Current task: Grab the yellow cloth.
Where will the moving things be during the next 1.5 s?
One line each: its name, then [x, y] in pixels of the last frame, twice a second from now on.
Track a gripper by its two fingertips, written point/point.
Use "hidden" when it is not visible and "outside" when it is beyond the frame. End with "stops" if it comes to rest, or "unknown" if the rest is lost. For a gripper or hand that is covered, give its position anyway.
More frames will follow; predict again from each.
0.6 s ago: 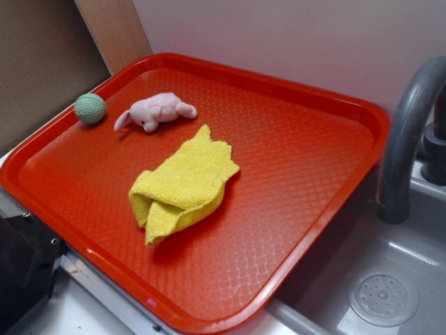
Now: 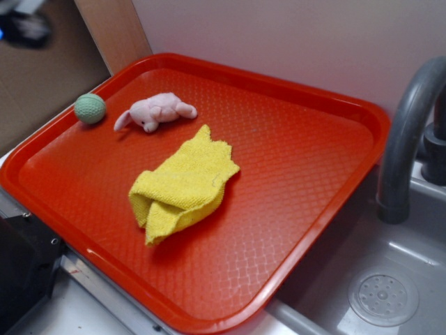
yellow cloth: [184, 185] [184, 185] [186, 186] [137, 160]
robot's right gripper: outside/[34, 43] [131, 145]/[186, 136] [152, 193]/[194, 193] [136, 160]/[156, 164]

